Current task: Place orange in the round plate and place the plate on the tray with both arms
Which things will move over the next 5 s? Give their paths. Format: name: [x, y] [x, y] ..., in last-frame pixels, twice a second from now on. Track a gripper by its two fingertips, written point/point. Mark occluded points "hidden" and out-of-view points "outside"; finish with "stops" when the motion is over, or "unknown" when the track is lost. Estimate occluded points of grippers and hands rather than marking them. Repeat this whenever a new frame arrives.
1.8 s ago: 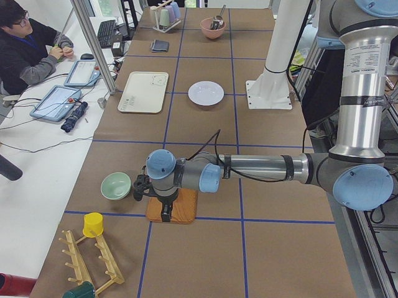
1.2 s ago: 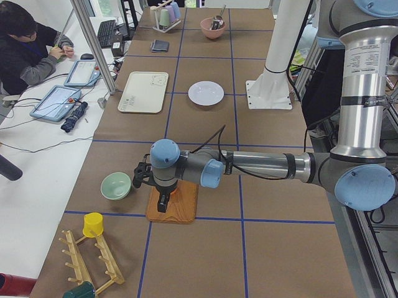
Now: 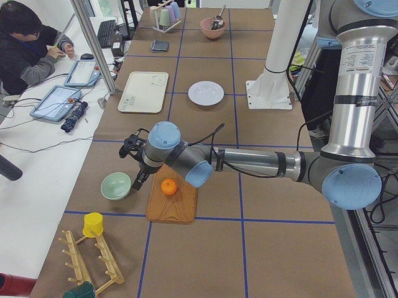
orange: [169, 187] [169, 187] [169, 187] [169, 187] [168, 185] [167, 183] [166, 181] [161, 165] [162, 138] [171, 111] [186, 99]
robot's left gripper: [138, 185]/[149, 167] [149, 174]/[158, 156] [158, 180]/[165, 164] [164, 188]/[170, 172] [167, 192]/[173, 177] [168, 197]/[174, 182] [166, 193]/[172, 181] [160, 177]/[166, 166] [157, 148]/[163, 137] [172, 118]/[174, 108] [187, 99]/[188, 90]
robot's right gripper: [188, 7]/[186, 2] [185, 16]/[185, 12] [187, 26]/[187, 19] [189, 29]/[189, 22] [189, 29]/[189, 22] [189, 29]/[189, 22] [189, 29]/[189, 22] [189, 30]/[189, 22] [189, 33]/[188, 26] [190, 37]/[187, 31] [189, 44]/[189, 40]

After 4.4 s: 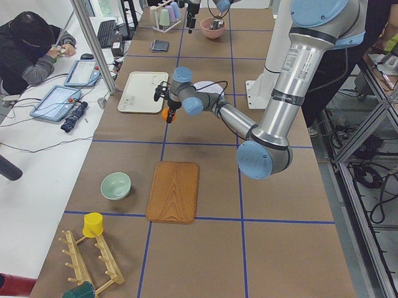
orange: [168, 114] [183, 102] [197, 90] [207, 91] stops
robot's left gripper: [168, 124]/[171, 115] [184, 100]/[185, 92] [202, 98]/[203, 90] [209, 98]/[209, 90] [207, 96]/[208, 87] [196, 94]/[199, 84] [169, 115]/[177, 105] [151, 157]/[163, 143] [154, 205]/[165, 186] [158, 216]/[168, 194] [162, 218]/[171, 196]
robot's right gripper: [190, 36]/[187, 30] [189, 43]/[188, 39] [190, 47]/[190, 44] [191, 48]/[191, 45] [191, 48]/[191, 46] [191, 49]/[192, 46] [192, 51]/[195, 50] [195, 55]/[198, 55] [197, 57]/[202, 58] [208, 70]/[214, 72] [213, 81]/[219, 82]

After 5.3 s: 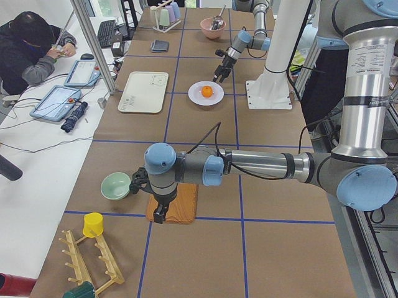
orange: [207, 91] [206, 92] [205, 93] [205, 93] [199, 92] [194, 91] [182, 88] [163, 84] [144, 79] [136, 80] [137, 84]
white round plate: [206, 93] [205, 94] [205, 94] [204, 95] [201, 92] [197, 89] [186, 86] [168, 82] [150, 78] [141, 79] [142, 84]
robot's right gripper: [214, 84]/[219, 84] [212, 87]/[217, 88] [212, 89]/[216, 89] [213, 90]/[214, 90] [211, 88]/[212, 88] [207, 82]/[208, 82] [197, 69]/[197, 69] [178, 63]/[178, 64] [159, 69]/[159, 70] [153, 76]/[153, 76] [153, 77]/[157, 82]

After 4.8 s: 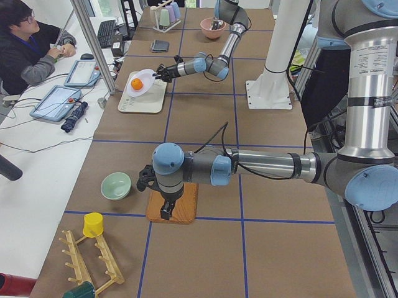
robot's left gripper: [169, 215]/[178, 193] [169, 215]/[178, 193] [170, 216]/[179, 194] [176, 219]/[183, 196] [179, 208]/[186, 186] [184, 213]/[190, 190] [188, 216]/[193, 193] [191, 219]/[196, 196] stops
robot's right gripper: [153, 78]/[154, 79] [157, 77]/[164, 84] [163, 75]/[171, 76] [167, 52]/[171, 46] [174, 22]/[173, 14] [188, 5]/outside [201, 5]/outside stops

